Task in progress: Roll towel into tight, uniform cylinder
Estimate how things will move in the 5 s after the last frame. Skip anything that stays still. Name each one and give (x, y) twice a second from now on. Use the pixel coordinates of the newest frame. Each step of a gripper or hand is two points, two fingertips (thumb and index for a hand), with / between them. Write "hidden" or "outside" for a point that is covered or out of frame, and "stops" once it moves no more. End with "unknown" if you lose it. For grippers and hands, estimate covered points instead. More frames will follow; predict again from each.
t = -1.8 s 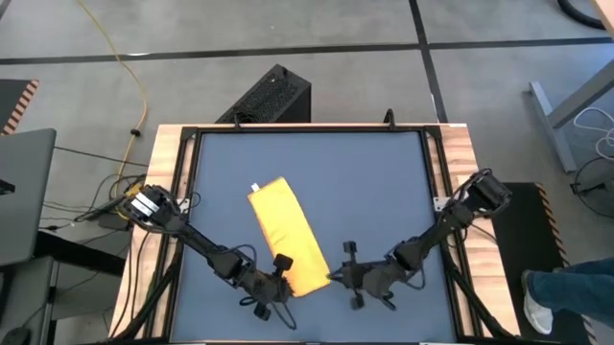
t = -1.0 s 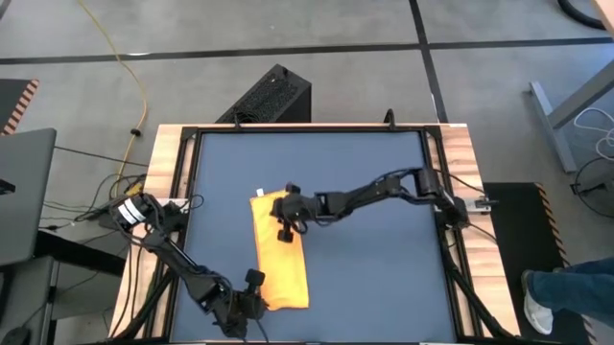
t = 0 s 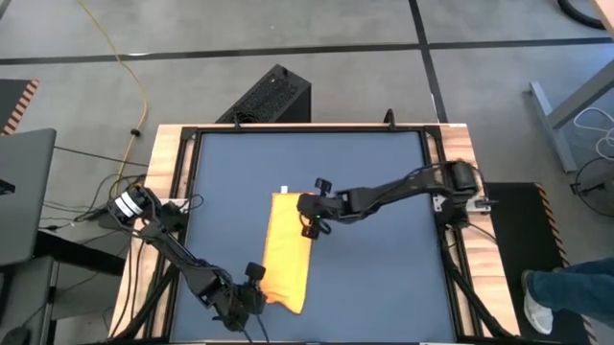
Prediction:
yellow folded towel: (288, 250) (291, 250) (290, 253) (290, 258) (289, 262) (289, 262) (289, 264) (286, 268) stops
robot's left gripper: (267, 299)/(267, 299) (274, 303)/(274, 303) (274, 309)/(274, 309) (276, 318)/(276, 318) (277, 318)/(277, 318) (277, 318)/(277, 318) (273, 323)/(273, 323) (268, 327)/(268, 327) stops
robot's right gripper: (301, 208)/(301, 206) (312, 282)/(311, 279) (313, 298)/(312, 294) (321, 317)/(320, 314) (320, 326)/(317, 317) (317, 327)/(312, 318) (315, 327)/(315, 326) (310, 324)/(310, 324) (305, 328)/(305, 328) (305, 324)/(305, 323) (304, 322)/(304, 321)

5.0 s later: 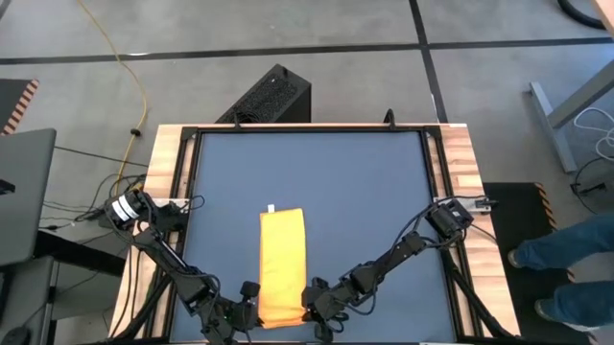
yellow folded towel: (283, 267) (282, 267) (282, 267) (282, 267) (282, 267) (282, 268) (283, 267) (290, 254) (296, 242) (296, 244) (295, 248)
hand on the left: outside outside outside outside outside outside outside (609, 167)/(597, 176) (609, 163)/(596, 172) (607, 159)/(595, 167) (602, 155)/(590, 163)
robot's left gripper: (264, 326)/(264, 326) (263, 323)/(263, 323) (262, 323)/(262, 323) (263, 323)/(263, 323) (262, 323)/(262, 323) (263, 317)/(263, 317) (265, 316)/(265, 316) (272, 306)/(272, 306) (281, 291)/(281, 291) (280, 293)/(280, 293) (276, 303)/(276, 303)
robot's right gripper: (304, 321)/(304, 320) (305, 321)/(305, 320) (309, 311)/(309, 305) (291, 235)/(292, 230) (296, 206)/(301, 199) (297, 216)/(305, 205) (299, 214)/(301, 210) (304, 198)/(304, 198) (312, 185)/(314, 183) (323, 217)/(327, 207) (336, 295)/(334, 284)

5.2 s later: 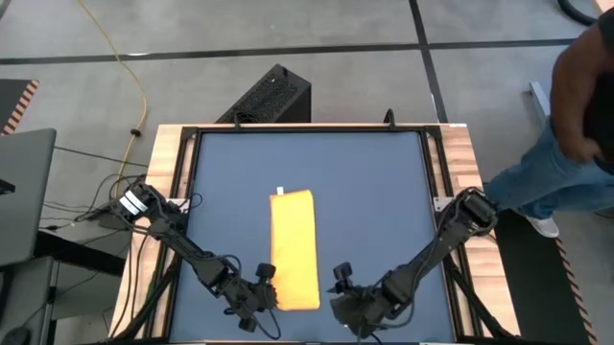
hand on the left: (601, 153)/(588, 162) (593, 143)/(580, 150) (594, 115)/(581, 122) (570, 85)/(557, 91) (530, 72)/(521, 78) (516, 67)/(507, 74) (514, 69)/(505, 76) (512, 71)/(503, 77) (519, 54)/(512, 60) outside outside
hand on the right: outside outside outside outside outside outside outside outside (577, 119)/(575, 127) (527, 125)/(526, 133) outside
robot's left gripper: (278, 305)/(278, 305) (279, 305)/(279, 305) (280, 303)/(280, 303) (280, 302)/(280, 302) (276, 311)/(276, 311) (271, 316)/(271, 316) (267, 314)/(266, 321) (283, 311)/(280, 321) (288, 301)/(284, 319) (282, 311)/(278, 325) (283, 312)/(280, 321)
robot's right gripper: (330, 301)/(327, 290) (326, 307)/(321, 298) (323, 309)/(317, 301) (319, 309)/(316, 303) (316, 310)/(316, 309) (315, 309)/(315, 309) (315, 304)/(316, 304) (311, 297)/(312, 297) stops

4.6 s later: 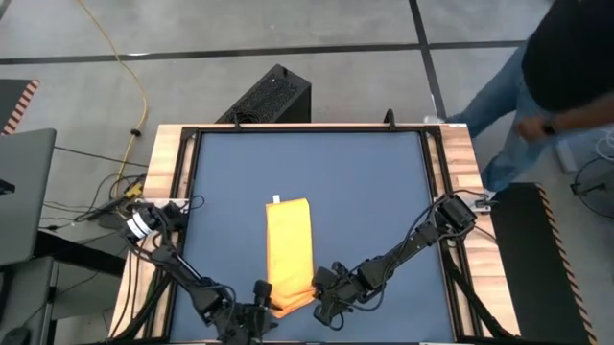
yellow folded towel: (290, 257) (290, 259) (290, 262) (289, 264) (289, 265) (288, 265) (287, 269) (287, 270) stops
robot's left gripper: (283, 311)/(280, 325) (283, 312)/(282, 319) (280, 323)/(280, 323) (279, 325)/(279, 325) (280, 325)/(280, 325) (279, 327)/(279, 327) (277, 332)/(277, 332) (285, 322)/(285, 322) (282, 326)/(282, 326) (279, 328)/(279, 328) (270, 333)/(270, 333)
robot's right gripper: (314, 297)/(314, 296) (314, 297)/(314, 296) (321, 313)/(321, 312) (319, 313)/(320, 313) (317, 309)/(317, 307) (321, 306)/(323, 301) (330, 321)/(328, 314) (323, 322)/(320, 312) (319, 335)/(314, 321) (314, 327)/(313, 323) (308, 326)/(308, 326)

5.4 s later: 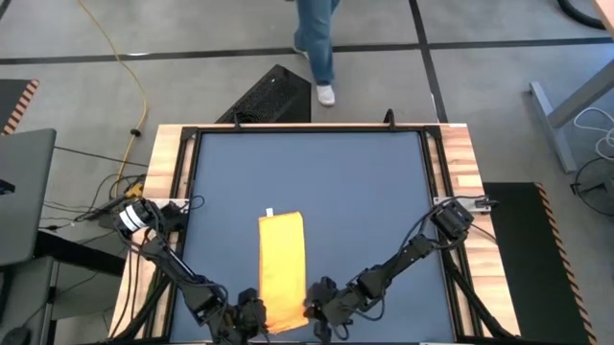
yellow folded towel: (282, 272) (281, 274) (282, 273) (283, 272) (283, 273) (286, 270) (292, 252) stops
hand on the left: outside (331, 29)/(324, 36) (365, 35)/(355, 42) (436, 57)/(428, 64) (455, 90)/(446, 99) (442, 36)/(433, 42) (472, 9)/(466, 13) outside (395, 2)/(390, 5) outside outside
hand on the right: outside outside outside (538, 19)/(540, 27) outside outside (541, 34)/(529, 58) (451, 47)/(445, 69) (389, 59)/(393, 67) (288, 59)/(292, 68) (273, 52)/(280, 59)
robot's left gripper: (269, 332)/(269, 332) (266, 328)/(266, 328) (268, 319)/(268, 320) (270, 316)/(270, 316) (269, 323)/(269, 323) (276, 313)/(276, 313) (279, 309)/(279, 309) stops
robot's right gripper: (305, 317)/(305, 317) (306, 307)/(306, 307) (313, 321)/(313, 319) (310, 330)/(306, 318) (283, 253)/(283, 247) (286, 219)/(286, 218) (300, 196)/(300, 195) (300, 221)/(301, 218) (326, 306)/(325, 301) (322, 318)/(319, 304) (315, 315)/(312, 303)

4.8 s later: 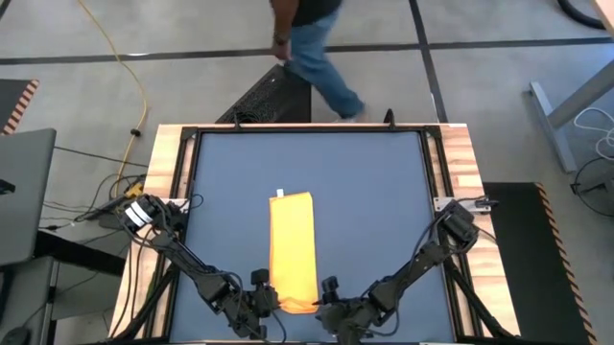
robot's left gripper: (282, 307)/(282, 307) (284, 310)/(284, 310) (276, 318)/(276, 318) (272, 319)/(272, 319) (272, 319)/(272, 319) (269, 321)/(268, 326) (274, 326)/(273, 329) (287, 314)/(284, 323) (288, 311)/(286, 319) (287, 315)/(286, 316) (285, 318)/(285, 318)
robot's right gripper: (316, 317)/(313, 304) (314, 310)/(314, 309) (312, 320)/(312, 320) (309, 309)/(309, 308) (313, 311)/(314, 311) (313, 312)/(313, 311) (312, 311)/(313, 310) (312, 311)/(312, 310) (311, 311)/(312, 310) (312, 314)/(314, 312) (314, 323)/(315, 319)

